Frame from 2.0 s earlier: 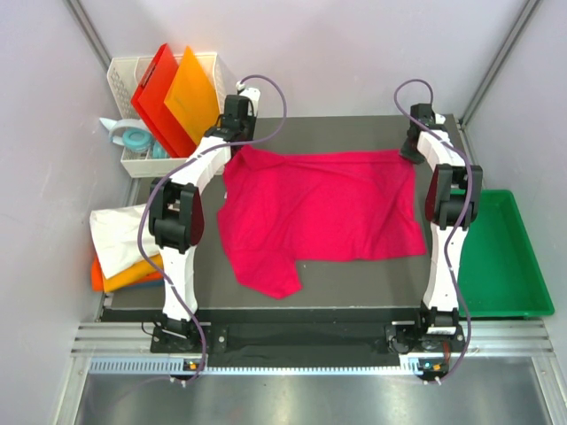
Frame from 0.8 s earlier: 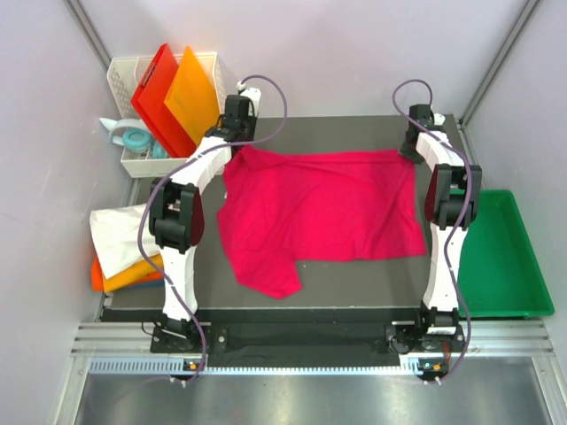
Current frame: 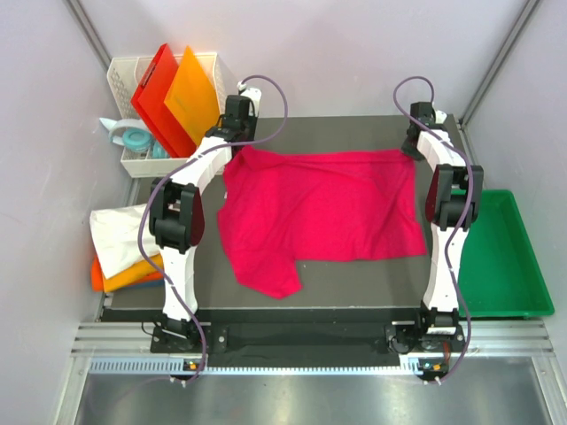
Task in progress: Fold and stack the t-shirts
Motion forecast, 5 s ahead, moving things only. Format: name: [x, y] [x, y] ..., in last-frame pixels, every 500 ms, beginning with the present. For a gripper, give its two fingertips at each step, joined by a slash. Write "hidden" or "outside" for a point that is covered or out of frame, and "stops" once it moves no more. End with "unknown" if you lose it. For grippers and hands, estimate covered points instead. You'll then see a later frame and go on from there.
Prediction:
pink-red t-shirt: [314, 212] [314, 212] [314, 212] [314, 212] [318, 205] [319, 199] [321, 196] [323, 189] [322, 190] [322, 192] [319, 203]
robot's left gripper: [247, 133]/[247, 133] [247, 133]/[247, 133] [247, 135]/[247, 135] [247, 134]/[247, 134] [238, 127]/[238, 127] [221, 101]/[221, 101] [219, 93]/[219, 93] [218, 80]/[218, 80] [220, 83]/[220, 83] [229, 91]/[229, 91] [231, 119]/[231, 119]
robot's right gripper: [409, 156]/[414, 158] [410, 157]/[413, 158] [411, 158]/[411, 158] [411, 148]/[411, 148] [429, 120]/[429, 120] [443, 115]/[443, 115] [446, 116]/[446, 116] [453, 109]/[453, 109] [449, 114]/[449, 114] [437, 110]/[437, 110] [437, 139]/[437, 139]

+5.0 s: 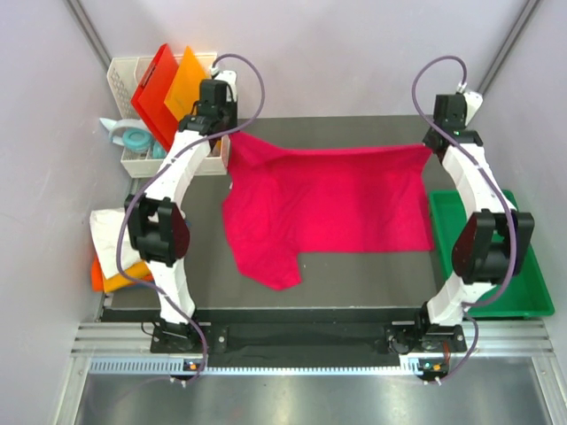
robot's left gripper: [231, 123]/[231, 123] [232, 153]/[232, 153] [237, 175]/[237, 175] [241, 139]/[241, 139] [243, 113]/[243, 113] [243, 101]/[243, 101] [244, 98]/[244, 98] [248, 111]/[248, 111] [245, 118]/[245, 118] [242, 117]/[242, 117] [242, 138]/[242, 138]
robot's right gripper: [438, 142]/[438, 142] [436, 183]/[436, 183] [434, 187]/[434, 187] [433, 158]/[433, 158] [430, 129]/[430, 129] [428, 117]/[428, 117] [428, 115]/[428, 115] [425, 120]/[425, 120] [426, 132]/[426, 132] [430, 136]/[430, 136] [427, 156]/[427, 156]

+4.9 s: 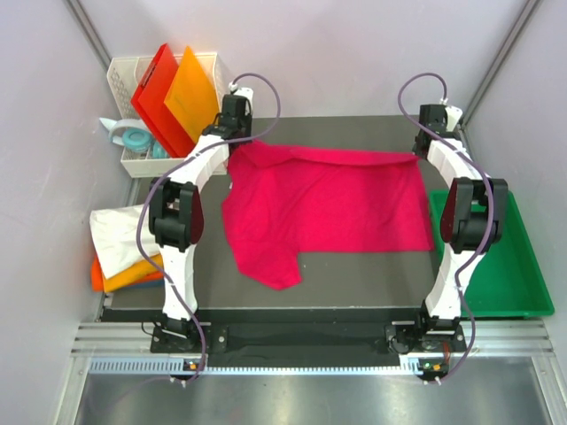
robot's left gripper: [242, 135]/[242, 135] [240, 141]/[240, 141] [239, 148]/[239, 148] [241, 164]/[241, 164] [241, 174]/[241, 174] [234, 159]/[253, 162] [241, 167]/[258, 169] [242, 175]/[257, 177] [248, 189]/[248, 189] [248, 178]/[248, 178] [249, 194]/[249, 194]
robot's right gripper: [427, 155]/[427, 155] [428, 167]/[428, 167] [429, 173]/[429, 173] [426, 186]/[426, 186] [428, 186]/[430, 188] [407, 155]/[432, 167] [348, 180]/[374, 185] [346, 181]/[372, 185] [348, 189]/[374, 193] [346, 200]/[371, 204] [344, 199]/[369, 203]

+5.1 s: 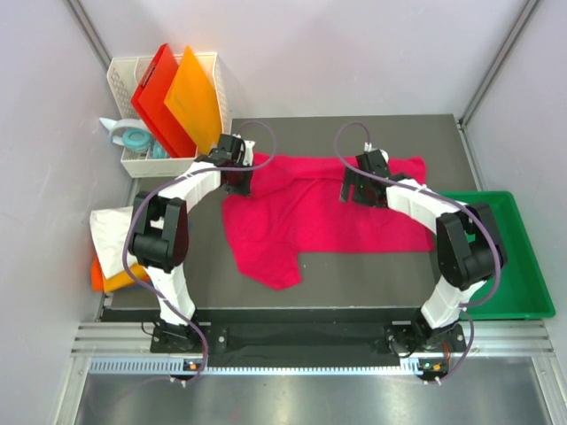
robot's left gripper: [249, 195]/[249, 195] [244, 175]/[258, 177] [257, 166]/[261, 166] [253, 166]/[256, 166] [252, 167]/[255, 167] [252, 175]/[254, 175] stops
robot's right gripper: [344, 199]/[369, 203] [330, 190]/[355, 193] [292, 178]/[305, 179] [275, 195]/[285, 195] [269, 194]/[279, 195] [268, 191]/[269, 191] [264, 183]/[264, 183] [257, 175]/[263, 177] [263, 167]/[274, 171] [261, 186]/[267, 188] [258, 184]/[265, 186]

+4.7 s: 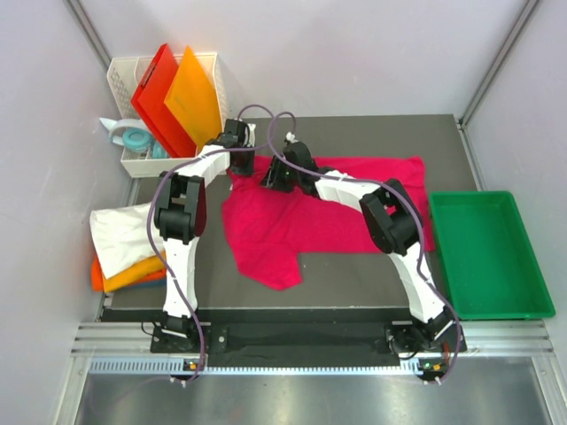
robot's right gripper: [260, 185]/[267, 187] [259, 187]/[267, 189] [263, 186]/[268, 188] [262, 183]/[264, 184] [266, 187]/[266, 187] [266, 191]/[266, 191] [276, 209]/[276, 209] [259, 185]/[277, 187] [327, 163]/[329, 164] [348, 177]/[349, 177] [352, 173]/[360, 175]

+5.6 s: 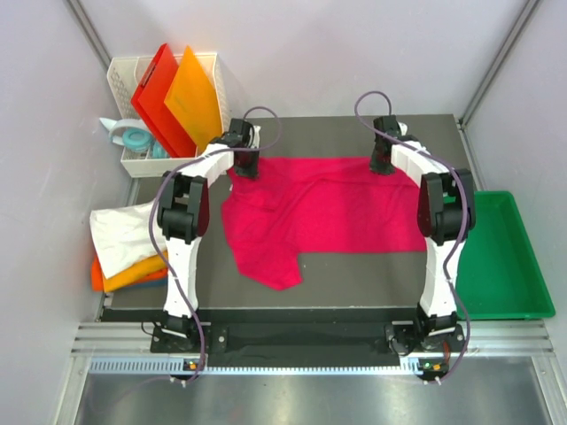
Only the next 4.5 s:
robot's left gripper: [254, 177]/[256, 177] [256, 168]/[258, 168] [255, 167]/[258, 168] [243, 159]/[256, 161] [239, 227]/[245, 230] [231, 235]/[237, 240] [210, 228]/[217, 229] stops
robot's right gripper: [376, 173]/[378, 173] [373, 170]/[376, 171] [373, 167]/[376, 168] [373, 159]/[392, 164] [344, 220]/[360, 220] [307, 250]/[322, 246] [277, 284]/[287, 277] [272, 291]/[278, 284] [271, 280]/[271, 280] [269, 261]/[269, 261]

